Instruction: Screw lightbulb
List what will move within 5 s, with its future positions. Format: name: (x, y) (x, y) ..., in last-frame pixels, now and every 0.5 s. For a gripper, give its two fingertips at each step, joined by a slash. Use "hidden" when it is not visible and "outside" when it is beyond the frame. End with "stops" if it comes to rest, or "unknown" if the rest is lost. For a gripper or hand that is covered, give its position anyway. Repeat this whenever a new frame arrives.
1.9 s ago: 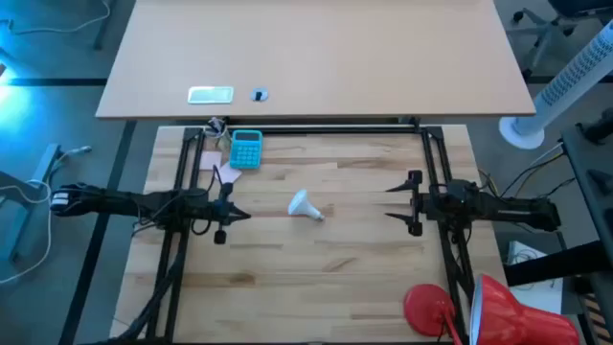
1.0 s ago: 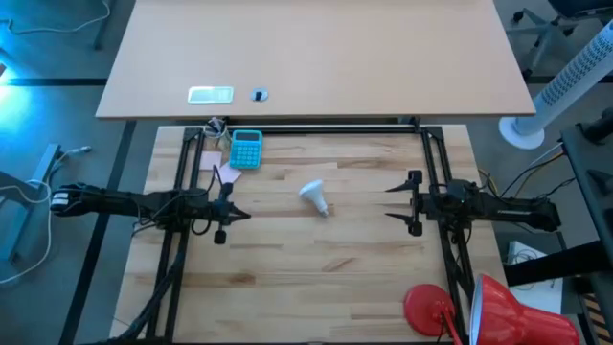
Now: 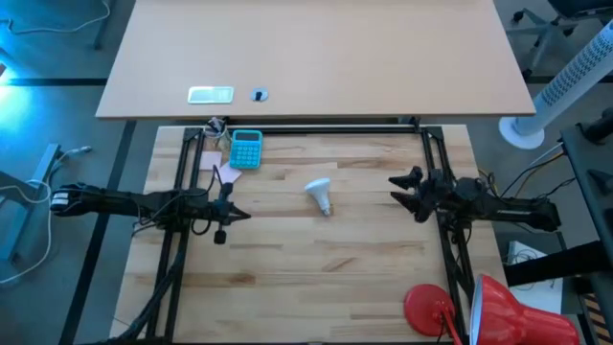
white lightbulb: (319, 194) (312, 196) (307, 201) (304, 205) (305, 204) (308, 199) (314, 195) (317, 194) (316, 194) (311, 198) (306, 202)
left gripper: (251, 216)/(251, 217) (253, 204)/(253, 206) (238, 187)/(238, 189) (242, 179)/(242, 181) (279, 193)/(278, 198) (336, 239)/(336, 249) (380, 291)/(384, 304) (386, 308)/(391, 323) (372, 293)/(377, 312) (332, 278)/(335, 297) (319, 280)/(319, 300)
right gripper: (388, 178)/(390, 193) (394, 170)/(395, 176) (388, 169)/(389, 171) (370, 177)/(370, 180) (367, 195)/(370, 199) (396, 227)/(401, 231) (421, 250)/(423, 253) (426, 257)/(429, 260) (427, 268)/(432, 271) (426, 284)/(444, 278) (428, 307)/(448, 298)

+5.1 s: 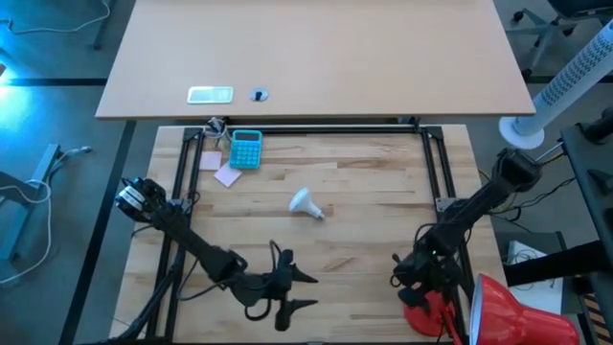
white lightbulb: (305, 203) (304, 205) (305, 203) (310, 198) (316, 195) (318, 194) (315, 195) (309, 198) (305, 202) (304, 205) hidden
red desk lamp: (490, 315) (490, 315) (483, 312) (445, 284) (389, 245) (370, 233) (369, 229) (374, 220) (374, 213) (366, 210) (320, 223)
left gripper: (318, 281)/(318, 301) (315, 284)/(315, 304) (303, 270)/(304, 290) (293, 258)/(294, 276) (303, 270)/(303, 288) (336, 288)/(338, 312) (370, 259)/(376, 287) (381, 243)/(389, 272) (381, 240)/(389, 262) (371, 242)/(377, 256) (322, 259)/(326, 271)
right gripper: (428, 312)/(448, 303) (438, 316)/(450, 306) (433, 314)/(442, 305) (399, 291)/(409, 285) (370, 257)/(381, 254) (375, 215)/(390, 212) (401, 207)/(415, 213) (406, 205)/(419, 212) (406, 196)/(416, 202) (410, 177)/(414, 185) (422, 171)/(422, 178)

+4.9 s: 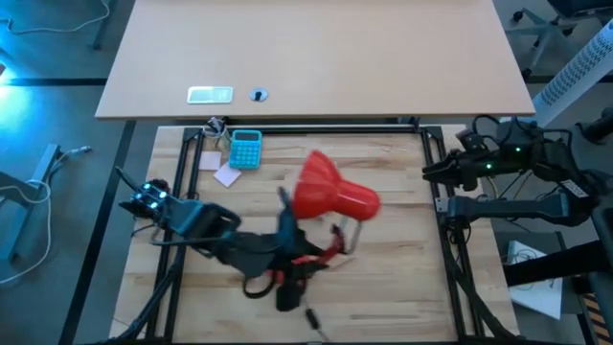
white lightbulb: hidden hidden (314, 196) (316, 195) (315, 195) (310, 198) (307, 201) (305, 204) (305, 204) (306, 202) (309, 199)
red desk lamp: (323, 220) (307, 235) (292, 250) (247, 249) (218, 206) (251, 199) (266, 217) (273, 239) (273, 246) stops
left gripper: (325, 254)/(328, 265) (313, 278)/(318, 294) (301, 302)/(309, 322) (253, 311)/(261, 334) (238, 244)/(247, 259) (274, 223)/(275, 230) (294, 237)/(293, 244) (307, 258)/(307, 265) (305, 257)/(308, 267) (302, 254)/(306, 265) (300, 244)/(306, 255)
right gripper: (422, 171)/(422, 177) (422, 175)/(421, 182) (422, 179)/(419, 186) (422, 180)/(419, 188) (415, 186)/(414, 189) (402, 172)/(401, 177) (397, 177)/(393, 185) (393, 187)/(388, 198) (369, 208)/(372, 222) (352, 223)/(362, 238) (370, 196)/(370, 214)

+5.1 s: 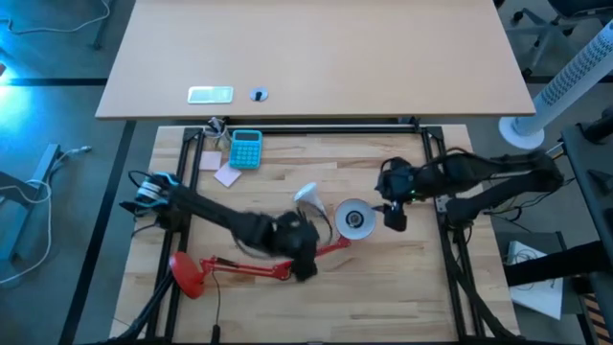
white lightbulb: (309, 198) (313, 196) (312, 193) (311, 190) (310, 188) (312, 185) (311, 181) (311, 179) stops
left gripper: (300, 241)/(306, 252) (308, 200)/(314, 213) (308, 196)/(315, 209) (308, 193)/(315, 205) (307, 189)/(316, 201) (309, 187)/(319, 199) (309, 185)/(320, 196) (308, 183)/(319, 194) (307, 182)/(320, 192) stops
right gripper: (374, 189)/(372, 208) (380, 180)/(372, 200) (355, 177)/(349, 196) (329, 174)/(327, 191) (304, 172)/(305, 186) (305, 163)/(304, 178) (308, 161)/(326, 159) (302, 164)/(317, 165) (305, 163)/(318, 166) (308, 166)/(323, 168) (306, 171)/(321, 173)

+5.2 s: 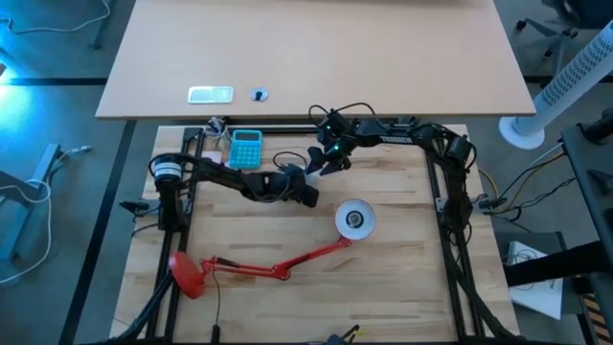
white lightbulb: (312, 175) (319, 173) (326, 170) (333, 168) (354, 195) (362, 206) stops
left gripper: (306, 180)/(317, 190) (312, 178)/(324, 188) (317, 175)/(330, 186) (322, 172)/(337, 184) (343, 199)/(358, 209) (351, 209)/(366, 220) (349, 208)/(365, 220) (350, 208)/(364, 221) (352, 210)/(365, 221) stops
right gripper: (306, 173)/(320, 175) (329, 164)/(337, 172) (352, 155)/(353, 169) (375, 146)/(370, 166) (364, 168)/(362, 190) (358, 181)/(357, 203) (356, 190)/(354, 209) (354, 197)/(353, 214) (354, 203)/(354, 219) (354, 209)/(355, 223) (352, 214)/(354, 226)

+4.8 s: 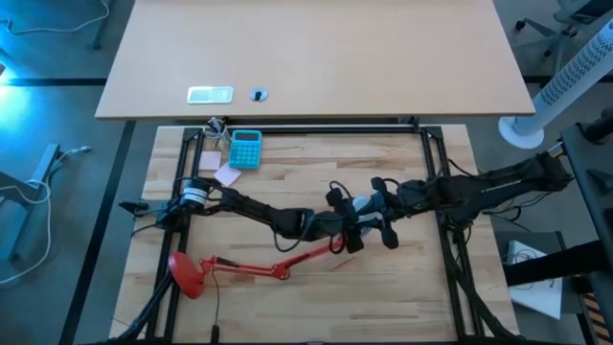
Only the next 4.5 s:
white lightbulb: (362, 210) (361, 211) (355, 212) (350, 213) (349, 216) stops
left gripper: (355, 212)/(367, 222) (355, 211)/(367, 222) (348, 211)/(362, 224) (344, 214)/(356, 229) (336, 216)/(347, 233) (335, 217)/(345, 234) (334, 218)/(341, 235) (333, 219)/(340, 236) (334, 218)/(341, 235) (335, 212)/(339, 230)
right gripper: (353, 213)/(355, 225) (351, 215)/(353, 226) (344, 223)/(348, 232) (340, 225)/(344, 234) (336, 227)/(339, 237) (338, 226)/(341, 236) (366, 205)/(366, 212) stops

